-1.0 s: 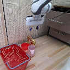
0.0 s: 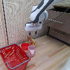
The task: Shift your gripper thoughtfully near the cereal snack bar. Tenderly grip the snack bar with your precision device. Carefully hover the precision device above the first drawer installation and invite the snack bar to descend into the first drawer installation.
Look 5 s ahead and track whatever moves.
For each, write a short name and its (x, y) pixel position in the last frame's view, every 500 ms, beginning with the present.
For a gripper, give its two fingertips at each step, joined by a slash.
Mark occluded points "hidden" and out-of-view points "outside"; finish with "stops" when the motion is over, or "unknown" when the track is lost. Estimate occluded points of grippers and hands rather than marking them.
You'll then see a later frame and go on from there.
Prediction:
yellow cereal snack box: (31, 41) (31, 41) (31, 41) (31, 41) (32, 42) (33, 40) (35, 35) (38, 28) (43, 18) (48, 9) (53, 2)
gripper: (36, 34)/(30, 34) (35, 38)/(30, 39) (35, 42)/(30, 43) (35, 42)/(30, 43) (33, 42)/(31, 42) (34, 40)/(32, 40) (36, 35)/(35, 35) (38, 27)/(37, 27) (43, 17)/(41, 17) (48, 8)/(47, 8) outside

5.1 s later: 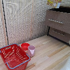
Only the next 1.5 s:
yellow cereal snack box: (54, 0) (60, 0) (64, 0) (63, 3)
gripper: outside outside outside outside/(65, 0)

